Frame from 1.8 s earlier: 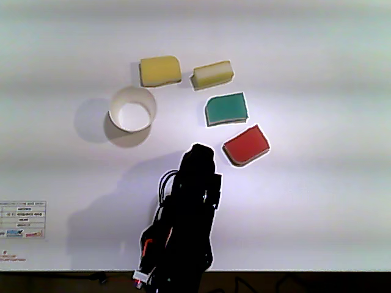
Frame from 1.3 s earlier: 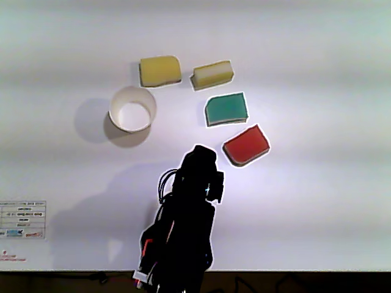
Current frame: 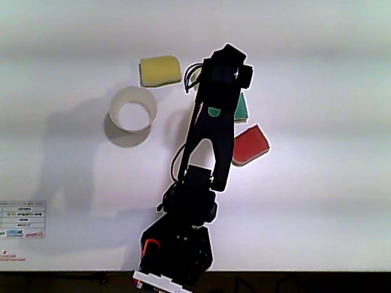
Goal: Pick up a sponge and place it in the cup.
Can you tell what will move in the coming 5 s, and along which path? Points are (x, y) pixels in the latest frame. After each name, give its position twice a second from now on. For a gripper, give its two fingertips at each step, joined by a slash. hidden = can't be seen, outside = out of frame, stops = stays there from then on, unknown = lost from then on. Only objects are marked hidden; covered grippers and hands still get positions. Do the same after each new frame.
yellow and white sponge: (213, 74) (213, 74) (212, 73) (212, 69) (214, 62) (218, 56) (216, 52) (194, 55) (167, 71) (142, 92) (137, 94)
black robot gripper: (214, 73)/(223, 60) (213, 79)/(227, 54) (214, 82)/(229, 54) (209, 80)/(225, 53) (209, 77)/(224, 52) (212, 64)/(222, 51) (211, 59)/(219, 48) (191, 61)/(198, 50) (166, 78)/(172, 66) (143, 99)/(148, 87) (137, 102)/(143, 87)

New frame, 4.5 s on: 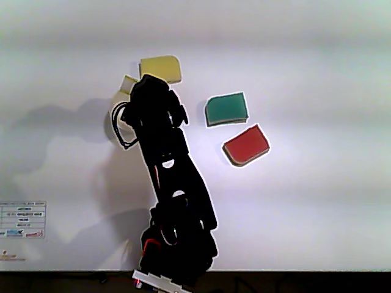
yellow and white sponge: (142, 92) (137, 94) (138, 95) (136, 109) (136, 114) stops
black robot gripper: (143, 99)/(148, 87) (137, 102)/(143, 87) (137, 107)/(146, 84) (142, 106)/(152, 83) (151, 105)/(159, 82) (178, 129)/(188, 111) (200, 143)/(206, 137) (196, 147)/(202, 143) (192, 151)/(198, 150) (190, 153)/(195, 154) (190, 153)/(195, 154)

